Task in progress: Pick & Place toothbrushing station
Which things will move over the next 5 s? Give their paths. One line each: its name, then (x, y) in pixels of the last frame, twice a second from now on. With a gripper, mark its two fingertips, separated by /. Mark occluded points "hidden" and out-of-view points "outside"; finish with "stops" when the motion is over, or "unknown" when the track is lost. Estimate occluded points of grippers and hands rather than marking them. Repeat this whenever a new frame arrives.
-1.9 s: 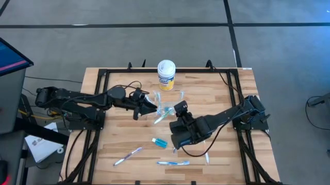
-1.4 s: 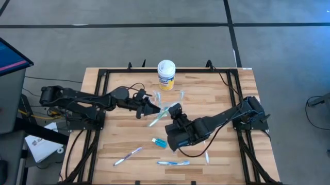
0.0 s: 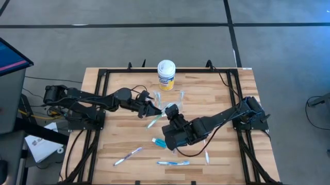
green and white toothbrush: (159, 116) (159, 116) (159, 115) (159, 113) (155, 109) (147, 104) (145, 102) (152, 103) (159, 104) stops
robot's left gripper: (162, 113)/(162, 114) (165, 115)/(165, 116) (165, 116)/(164, 116) (165, 115)/(165, 115) (162, 109)/(162, 109) (153, 102)/(153, 102) (150, 98)/(150, 98) (157, 101)/(157, 101) (162, 100)/(163, 101) stops
robot's right gripper: (166, 108)/(166, 108) (166, 108)/(166, 108) (167, 112)/(166, 112) (172, 118)/(171, 114) (182, 112)/(183, 109) (184, 110)/(185, 106) stops

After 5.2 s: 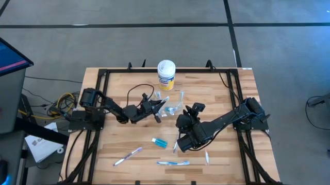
robot's left gripper: (165, 100)/(165, 101) (165, 100)/(166, 101) (165, 100)/(166, 101) (163, 101)/(164, 104) (163, 101)/(165, 105) (157, 100)/(159, 103) (156, 107)/(156, 108) stops
robot's right gripper: (184, 109)/(186, 106) (184, 109)/(186, 106) (184, 109)/(186, 106) (184, 109)/(186, 106) (184, 109)/(186, 106) (184, 109)/(186, 106) (184, 109)/(186, 105) (186, 105)/(188, 102) (182, 104)/(183, 100) (177, 103)/(178, 99) (171, 101)/(172, 98)

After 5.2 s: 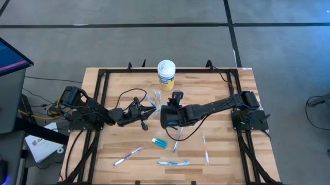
green and white toothbrush: (164, 110) hidden hidden (157, 101) stops
robot's left gripper: (156, 108)/(156, 109) (156, 108)/(156, 109) (158, 111)/(158, 112) (157, 107)/(158, 108) (156, 107)/(156, 108) (154, 109)/(154, 110) (151, 118)/(151, 119) (148, 132)/(148, 133) (150, 134)/(150, 137) (154, 136)/(153, 141) (154, 137)/(153, 142)
robot's right gripper: (168, 102)/(169, 98) (163, 99)/(164, 96) (159, 99)/(160, 95) (160, 97)/(162, 93) (166, 107)/(167, 103) (170, 112)/(172, 108) (171, 115)/(172, 111) (171, 119)/(172, 115) stops

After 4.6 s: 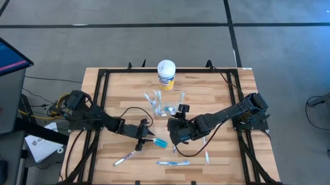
small blue mouthwash bottle: (160, 142) (160, 142) (160, 142) (160, 142) (160, 142) (160, 142) (160, 142) (160, 142) (161, 142) (160, 139) (158, 135)

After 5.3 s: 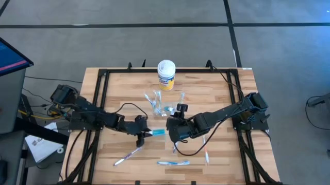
small blue mouthwash bottle: (157, 132) (160, 131) (161, 128) (161, 131) (161, 130) (161, 130) (161, 131) (162, 132) (163, 133) (164, 133) (164, 128)
robot's left gripper: (151, 132)/(152, 135) (154, 131)/(155, 133) (155, 130)/(156, 132) (155, 131)/(156, 133) (155, 132)/(155, 133) (155, 132)/(155, 133) (155, 132)/(155, 134) (155, 132)/(155, 134) (155, 132)/(155, 134) (156, 130)/(156, 133) (155, 120)/(154, 124)
robot's right gripper: (170, 120)/(171, 116) (166, 128)/(166, 124) (166, 131)/(165, 127) (161, 133)/(161, 129) (161, 133)/(161, 128) (165, 132)/(164, 128) (166, 132)/(165, 128) (166, 132)/(166, 129) (167, 133)/(167, 131) (169, 133)/(169, 131) (172, 133)/(172, 131)

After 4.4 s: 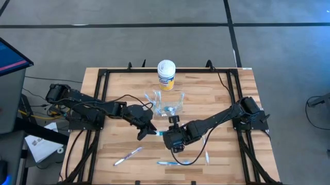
small blue mouthwash bottle: (163, 134) (164, 129) (165, 125) (165, 126) (164, 127) (164, 128) (165, 125) (163, 124) stops
robot's left gripper: (156, 130)/(156, 133) (156, 122)/(156, 125) (154, 118)/(154, 123) (156, 118)/(156, 123) (159, 121)/(158, 126) (159, 122)/(158, 127) (159, 121)/(158, 126) (159, 122)/(158, 127) (161, 120)/(160, 128) (161, 120)/(160, 127) (161, 121)/(161, 125)
robot's right gripper: (169, 133)/(168, 131) (172, 134)/(171, 132) (168, 127)/(168, 125) (167, 128)/(167, 125) (166, 127)/(166, 125) (166, 128)/(166, 125) (167, 127)/(167, 125) (166, 125)/(165, 122) (166, 124)/(166, 121) stops

